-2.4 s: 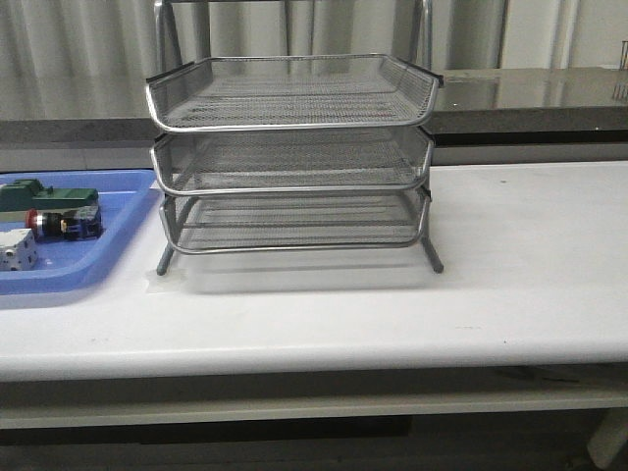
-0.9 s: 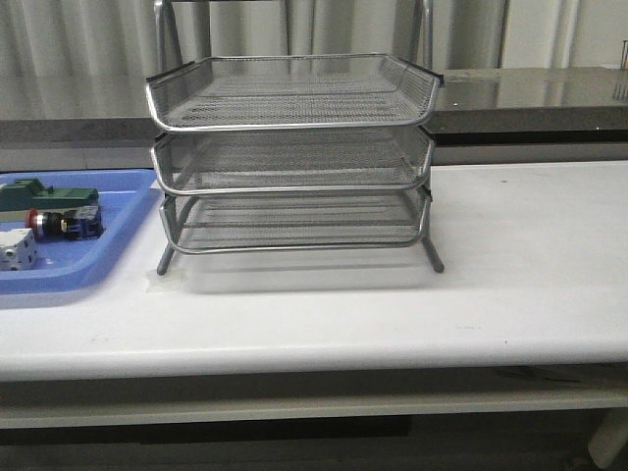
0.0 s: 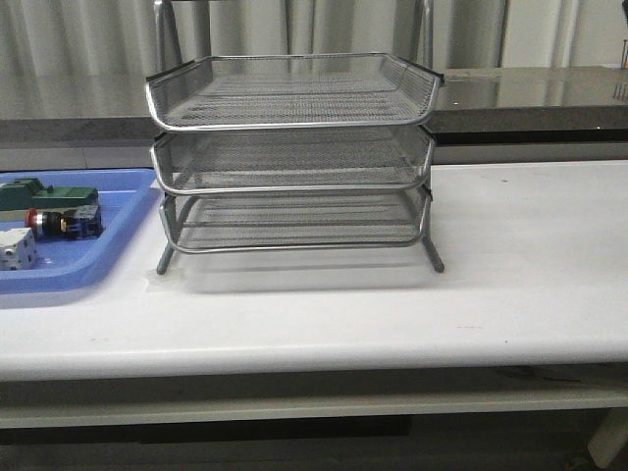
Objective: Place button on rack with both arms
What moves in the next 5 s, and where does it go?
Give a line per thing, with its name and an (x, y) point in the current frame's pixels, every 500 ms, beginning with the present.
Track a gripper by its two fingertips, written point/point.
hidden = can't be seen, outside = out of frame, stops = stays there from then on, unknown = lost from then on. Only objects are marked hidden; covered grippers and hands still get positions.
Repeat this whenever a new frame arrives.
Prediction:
silver mesh sliding tray: (291, 160) (291, 160) (291, 160) (291, 160) (291, 160) (291, 160) (289, 162) (287, 167) (286, 177) (283, 190) (283, 192)
robot's right gripper: outside (535, 141)/(570, 174) (453, 147)/(473, 183) (403, 155)/(420, 191) (387, 163)/(402, 193) (392, 171)/(400, 187) (392, 192)/(398, 207) (393, 209)/(398, 223) (401, 226)/(407, 242) (412, 258)/(419, 275) (415, 266)/(422, 283)

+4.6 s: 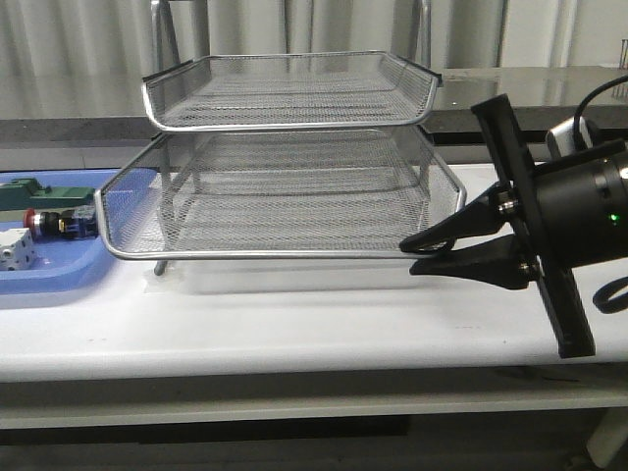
robot's right gripper: (415, 264)/(421, 281) (415, 265)/(422, 282) (413, 293)/(441, 341) (490, 263)/(532, 303) outside outside outside outside stops

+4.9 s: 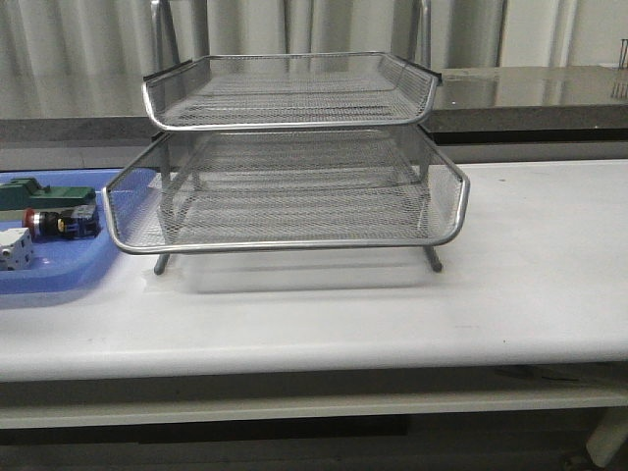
red-capped push button switch: (64, 223) (64, 223) (64, 223) (64, 223) (63, 221) (62, 216) (60, 212) (42, 162) hidden hidden (211, 2)
robot's left gripper: outside outside/(3, 117) (51, 150)/(72, 165) (71, 195)/(89, 210) (68, 189)/(84, 206) (73, 207)/(88, 224) (74, 216)/(86, 230) (56, 163)/(67, 173) (21, 12)/(39, 18) outside outside

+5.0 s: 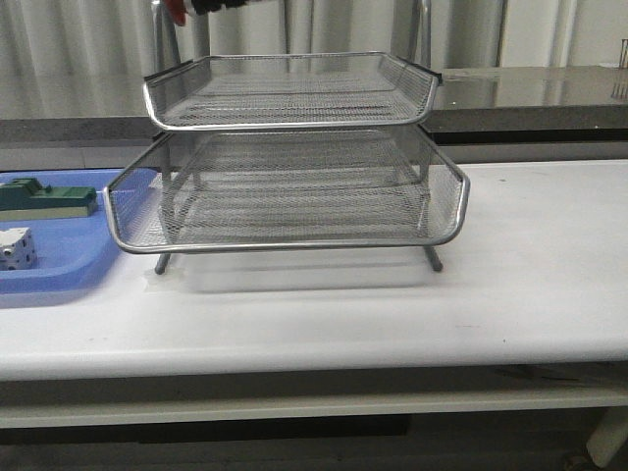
red-capped push button switch: (211, 2) (240, 62) (268, 121) (286, 160) (303, 189) (306, 194) stops
robot's left gripper: outside (314, 110)/(324, 122) (311, 139)/(319, 152) (311, 134)/(323, 152) (307, 130)/(322, 149) outside outside outside outside outside outside

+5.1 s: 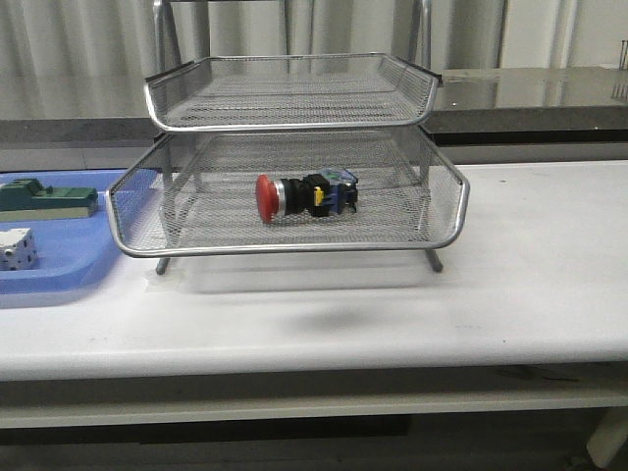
red-capped push button switch: (306, 194) (306, 194) (306, 194) (306, 194) (306, 194) (306, 194) (306, 194) (307, 183) (307, 168) (307, 162) (306, 157)
silver mesh sliding tray: (287, 191) (287, 191) (287, 191) (287, 191) (287, 191) (288, 191) (288, 190) (289, 181) (289, 169) (290, 164) (290, 161)
robot's right gripper: outside outside outside outside (526, 204)/(526, 204) (427, 282)/(427, 282) (384, 271)/(384, 271) (383, 259)/(383, 259) (341, 219)/(341, 219) (339, 200)/(339, 200) (343, 183)/(343, 183)

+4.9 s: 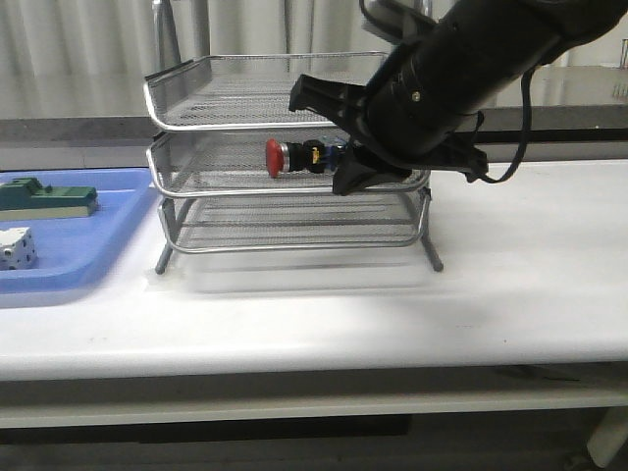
robot's right gripper: (343, 182)/(343, 182) (337, 191)/(337, 191) (364, 136)/(364, 136) (582, 44)/(582, 44) outside outside outside outside outside outside outside

